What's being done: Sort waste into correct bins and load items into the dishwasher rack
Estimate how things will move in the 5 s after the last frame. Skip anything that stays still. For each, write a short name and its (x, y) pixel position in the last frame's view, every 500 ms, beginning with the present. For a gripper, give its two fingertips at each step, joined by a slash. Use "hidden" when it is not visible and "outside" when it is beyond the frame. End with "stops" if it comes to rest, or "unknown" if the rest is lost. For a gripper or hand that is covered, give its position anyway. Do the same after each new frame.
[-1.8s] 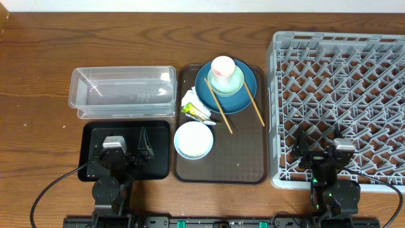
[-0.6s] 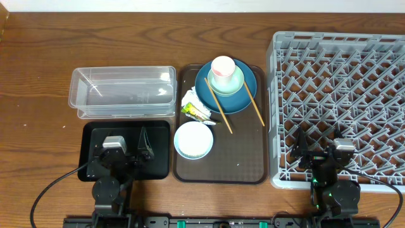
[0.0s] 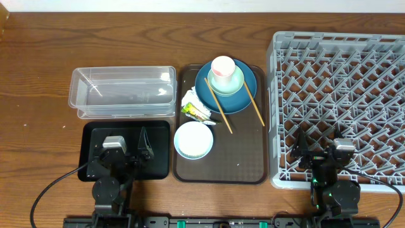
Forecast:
robot's left gripper: (112, 131)/(143, 128) (112, 131)/(143, 128) (117, 129)/(148, 129) (131, 129)/(161, 137) (147, 132)/(175, 130) (179, 137)/(179, 137) (203, 142)/(217, 145) (205, 140)/(223, 144) (203, 142)/(218, 146) (207, 140)/(218, 143) (207, 142)/(217, 144)

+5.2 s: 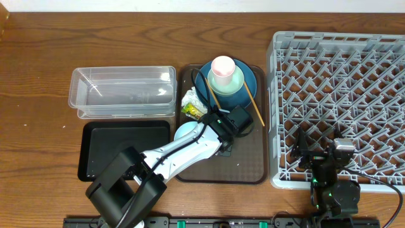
light blue bowl: (194, 140) (194, 140) (192, 140) (187, 139) (174, 137) (156, 139) (138, 140) (128, 140) (128, 137) (128, 134) (127, 133)
yellow-green snack wrapper: (199, 115) (199, 115) (198, 116) (198, 120) (198, 124) stops
robot's left gripper: (207, 143)/(216, 145) (210, 143)/(213, 144) (211, 143)/(211, 143) (207, 141)/(207, 141) (180, 138)/(181, 138) (156, 134)/(157, 134) (137, 136)/(137, 135) (119, 131)/(120, 131) (121, 128)/(121, 128) stops

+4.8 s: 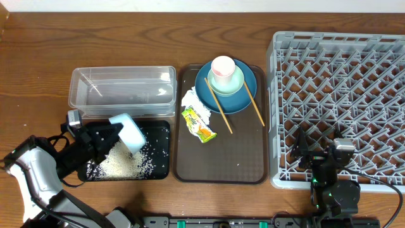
light blue bowl: (128, 133) (127, 132) (129, 133) (133, 138) (147, 142) (157, 143) (170, 145) (196, 154) (203, 159) (206, 160) (207, 160)
robot's left gripper: (121, 126)/(121, 126) (122, 127)/(122, 127) (122, 126)/(122, 126) (126, 130)/(126, 130) (142, 135)/(142, 135) (152, 136)/(152, 135) (181, 141)/(181, 141) (216, 153)/(217, 153) (216, 159)/(224, 159) (207, 137)/(223, 138) (195, 123)/(213, 122)

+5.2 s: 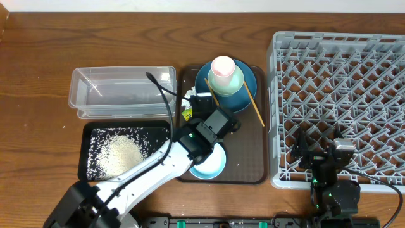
light blue bowl: (207, 160) (206, 159) (206, 159) (210, 161) (220, 163) (227, 163) stops
robot's left gripper: (200, 121)/(209, 120) (194, 123)/(208, 121) (178, 134)/(181, 133) (187, 148)/(187, 148) (207, 147)/(208, 147) (198, 135)/(212, 132) (191, 126)/(206, 122) (191, 130)/(206, 126) (195, 131)/(196, 131) (192, 117)/(192, 117) (154, 88)/(155, 87)

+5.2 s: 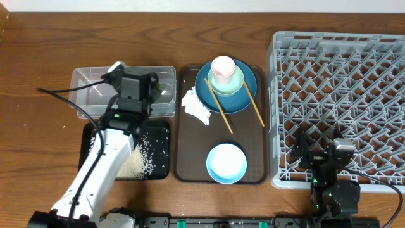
robot's left gripper: (140, 85)/(141, 84) (132, 87)/(136, 83) (153, 101)/(165, 94) (180, 120)/(201, 120) (189, 118)/(210, 128) (192, 108)/(212, 121) (193, 107)/(211, 118) (194, 110)/(209, 119) (199, 111)/(203, 113) (196, 101)/(199, 103) (164, 80)/(170, 81)

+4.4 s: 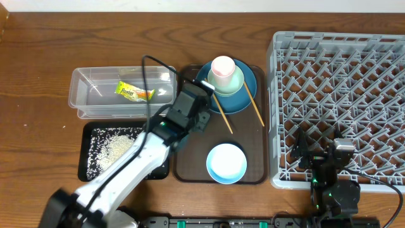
yellow-green snack wrapper: (135, 92) (129, 91) (123, 90) stops
robot's left gripper: (197, 105)/(199, 106) (173, 82)/(179, 84) (143, 81)/(150, 82) (166, 100)/(191, 108) (179, 123)/(206, 137) (180, 122)/(208, 136) (180, 122)/(208, 136) (181, 120)/(209, 134) (177, 107)/(207, 120) (126, 112)/(163, 118) (107, 118)/(146, 119)
robot's right gripper: (300, 128)/(333, 130) (300, 128)/(333, 130) (300, 128)/(333, 130) (300, 128)/(333, 130) (300, 128)/(333, 130) (300, 128)/(333, 130) (300, 128)/(333, 130) (288, 132)/(314, 131) (295, 125)/(324, 132) (247, 113)/(276, 112) (225, 114)/(242, 109)

